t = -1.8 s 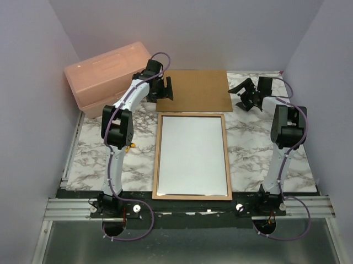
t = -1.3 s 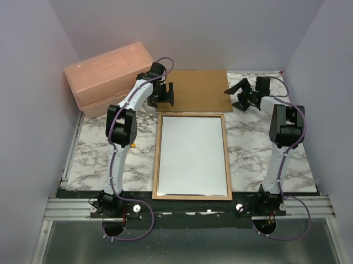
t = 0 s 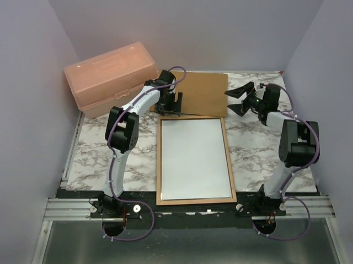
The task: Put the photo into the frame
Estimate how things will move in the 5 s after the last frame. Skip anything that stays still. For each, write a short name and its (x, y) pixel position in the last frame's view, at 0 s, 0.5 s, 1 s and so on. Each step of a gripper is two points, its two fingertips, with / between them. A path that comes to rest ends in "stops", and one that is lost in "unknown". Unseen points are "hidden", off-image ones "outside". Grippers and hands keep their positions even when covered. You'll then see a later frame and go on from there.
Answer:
brown backing board: (191, 93) (191, 93) (191, 93) (191, 92) (201, 80) (217, 72) (229, 77) (225, 90) (206, 111) (188, 132) (178, 152)
robot's left gripper: (164, 115)/(179, 115) (158, 113)/(174, 113) (163, 123)/(177, 121) (169, 126)/(182, 124) (167, 126)/(180, 124) (158, 132)/(172, 131) (153, 143)/(167, 142) (153, 145)/(167, 143) (151, 149)/(164, 143) (156, 146)/(164, 137) (160, 149)/(167, 140)
robot's right gripper: (226, 93)/(228, 106) (227, 102)/(234, 114) (224, 103)/(229, 112) (223, 103)/(223, 104) (226, 87)/(226, 87) (252, 68)/(252, 68) (258, 76)/(258, 75) (240, 77)/(240, 77) (215, 92)/(216, 90) (206, 117)/(212, 108) (206, 124)/(212, 123)

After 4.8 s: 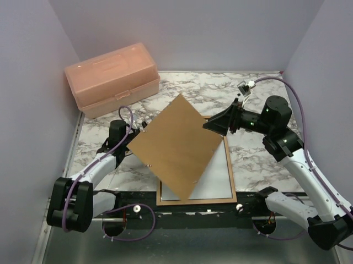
brown backing board: (176, 146) (181, 163) (183, 169) (183, 174) (183, 173) (181, 168) (180, 163) (180, 156) (181, 154) (185, 147) (189, 141)
robot's left gripper: (159, 147)/(166, 138) (160, 150)/(167, 141) (153, 149)/(163, 143) (131, 151)/(147, 144) (145, 159)/(157, 152) (155, 157)/(161, 153) (161, 153)/(164, 150) (164, 147)/(165, 145) (164, 142)/(165, 141) (152, 139)/(160, 134) (138, 143)/(149, 138)
robot's right gripper: (204, 124)/(208, 119) (208, 141)/(217, 147) (214, 159)/(224, 167) (213, 163)/(224, 170) (210, 162)/(219, 169) (210, 158)/(217, 166) (207, 146)/(211, 152) (206, 143)/(208, 147) (206, 146)/(206, 147) (206, 145)/(206, 145) (210, 129)/(210, 129)

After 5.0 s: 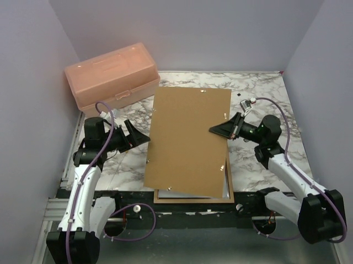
brown backing board: (189, 141) (188, 145) (188, 145) (187, 143) (185, 144) (182, 145) (183, 148) (185, 151) (189, 153) (192, 153) (194, 153)
robot's left gripper: (138, 143)/(149, 138) (149, 144)/(153, 143) (155, 146)/(156, 146) (158, 148)/(158, 148) (159, 146)/(159, 146) (159, 145)/(159, 145) (160, 147)/(160, 146) (165, 150)/(165, 150) (169, 149)/(169, 149) (172, 149)/(172, 149) (173, 149)/(173, 149)
robot's right gripper: (210, 129)/(210, 129) (211, 131)/(211, 131) (212, 129)/(211, 129) (211, 129)/(211, 129) (211, 132)/(213, 135) (218, 140)/(226, 147) (222, 142)/(231, 150) (223, 146)/(233, 155) (222, 150)/(231, 159) stops

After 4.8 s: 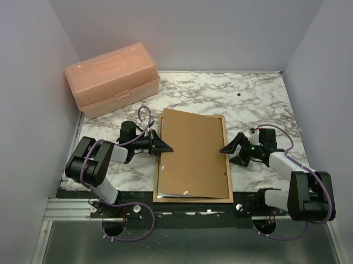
robot's left gripper: (173, 149)/(173, 148) (173, 149)/(174, 148) (174, 147)/(175, 147) (172, 150)/(176, 148) (163, 152)/(177, 151) (155, 148)/(172, 149) (151, 154)/(168, 154) (152, 163)/(167, 162) (157, 159)/(170, 158) (154, 151)/(163, 147) (155, 151)/(160, 149)
robot's right gripper: (220, 151)/(229, 160) (221, 150)/(230, 159) (222, 149)/(230, 159) (222, 149)/(231, 158) (222, 149)/(230, 158) (222, 150)/(230, 159) (222, 150)/(231, 159) (223, 150)/(233, 159) (223, 150)/(234, 158) (218, 130)/(230, 136) (176, 118)/(189, 119)

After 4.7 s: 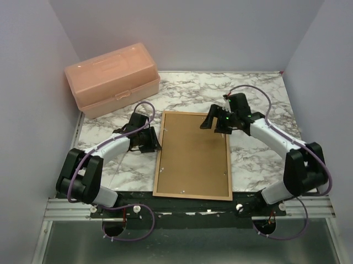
robot's left gripper: (155, 150)/(161, 148) (156, 150)/(160, 149) (157, 150)/(160, 149) (158, 150)/(160, 149) (158, 148)/(160, 147) (160, 147)/(160, 146) (160, 146)/(161, 146) (154, 152)/(164, 149) (156, 159)/(170, 158) (156, 164)/(170, 163) (156, 166)/(166, 166)
robot's right gripper: (201, 127)/(214, 131) (163, 120)/(176, 120) (161, 132)/(163, 132) (163, 129)/(163, 129) (165, 127)/(165, 126) (167, 124)/(167, 124) (173, 123)/(173, 123) (194, 121)/(197, 122) (215, 146)/(228, 150) (215, 150)/(228, 154) (222, 146)/(238, 154)

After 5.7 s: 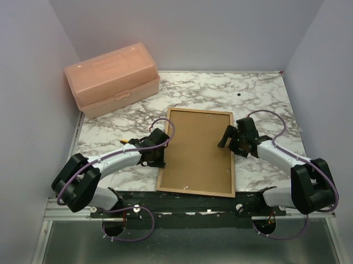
brown backing board: (198, 151) (190, 148) (188, 148) (187, 148) (187, 149) (186, 149) (186, 149) (185, 150) (185, 149) (183, 147) (180, 144)
wooden picture frame: (198, 151) (190, 148) (188, 148) (187, 148) (187, 149) (186, 149) (186, 149) (185, 150) (185, 149) (183, 147) (180, 144)
robot's left gripper: (161, 166)/(163, 166) (152, 165)/(168, 164) (142, 166)/(159, 164) (140, 167)/(157, 164) (141, 166)/(158, 164) (141, 166)/(158, 164) (141, 166)/(158, 164) (142, 166)/(158, 164) (144, 161)/(161, 160) (141, 159)/(158, 158) (136, 156)/(152, 154)
robot's right gripper: (219, 145)/(233, 152) (210, 142)/(224, 147) (208, 151)/(224, 156) (210, 160)/(224, 164) (213, 161)/(224, 164) (216, 164)/(222, 166) (216, 169)/(228, 172) (213, 168)/(227, 172) (211, 166)/(222, 169) (214, 166)/(221, 168) (215, 163)/(216, 164)

